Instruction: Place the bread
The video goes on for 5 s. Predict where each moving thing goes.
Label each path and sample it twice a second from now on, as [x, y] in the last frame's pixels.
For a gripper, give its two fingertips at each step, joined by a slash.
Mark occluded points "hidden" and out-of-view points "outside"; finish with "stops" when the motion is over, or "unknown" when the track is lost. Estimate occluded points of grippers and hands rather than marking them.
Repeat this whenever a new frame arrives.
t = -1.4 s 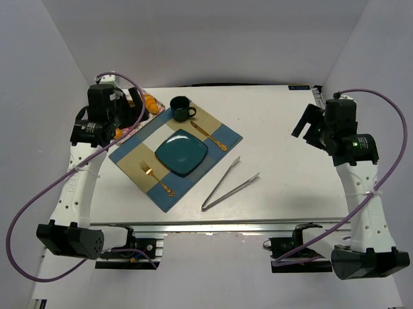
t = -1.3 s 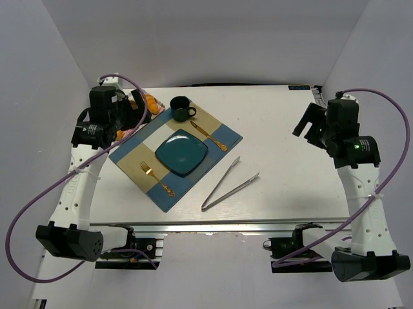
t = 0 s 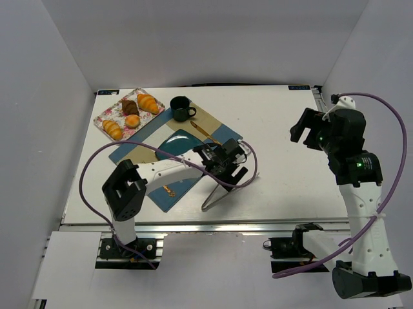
metal tongs: [228, 185] [228, 185] [228, 185] [228, 185] [228, 185] [227, 180] [233, 150] [207, 125] [170, 113] [148, 98] [156, 109]
robot's left gripper: [215, 172]/[230, 186] [217, 180]/[231, 193] [217, 184]/[232, 197] [216, 185]/[231, 197] [214, 186]/[227, 198] [214, 189]/[223, 197] [227, 160]/[238, 166] [198, 136]/[211, 136] [162, 125]/[173, 121] [143, 111]/[152, 104] [158, 122]/[166, 115]
robot's right gripper: [292, 129]/[316, 135] [290, 134]/[313, 139] [289, 135]/[312, 140] [288, 137]/[311, 142] [288, 139]/[311, 144] [289, 139]/[311, 144] [305, 118]/[329, 129] [308, 113]/[331, 123] [293, 115]/[314, 124] [282, 109]/[301, 118] [282, 105]/[301, 114]

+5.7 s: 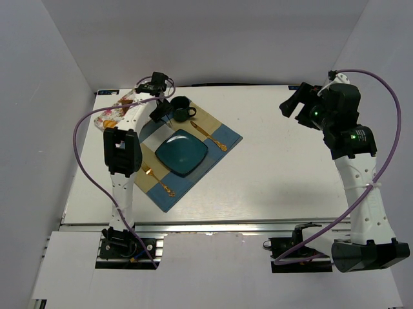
metal tongs: [157, 111] [155, 105] [152, 99] [158, 114] [175, 153] [170, 165] [169, 167] [168, 163] [168, 150] [188, 143] [217, 156]
golden croissant: hidden hidden hidden hidden [177, 133] [169, 146] [168, 150] stops
robot's left gripper: [159, 121]/[166, 115] [161, 118]/[163, 116] [156, 108]/[159, 106] [165, 124]/[169, 122] [173, 162]/[177, 161] [170, 173]/[174, 172] [168, 178]/[173, 176] [163, 176]/[174, 172] [160, 170]/[170, 166] [177, 148]/[185, 146] [228, 168]/[235, 171]
robot's right gripper: [282, 105]/[302, 113] [282, 105]/[302, 113] [282, 106]/[302, 114] [283, 114]/[303, 122] [278, 121]/[298, 128] [279, 122]/[298, 129] [278, 124]/[298, 131] [278, 124]/[298, 131] [278, 124]/[298, 131] [280, 119]/[300, 128] [297, 93]/[320, 104]

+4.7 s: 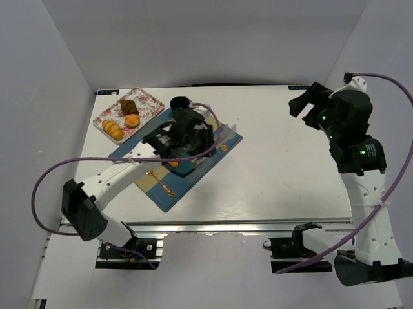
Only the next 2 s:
metal tongs: [213, 145] [222, 166] [226, 183] [226, 185] [226, 186]
robot's left gripper: [209, 151]/[216, 152] [223, 175]/[229, 179] [214, 188]/[226, 196] [216, 160]/[235, 170] [143, 122]/[170, 112]
robot's right gripper: [292, 101]/[313, 111] [297, 101]/[320, 110] [295, 112]/[318, 120] [291, 118]/[313, 127] [290, 127]/[312, 134]

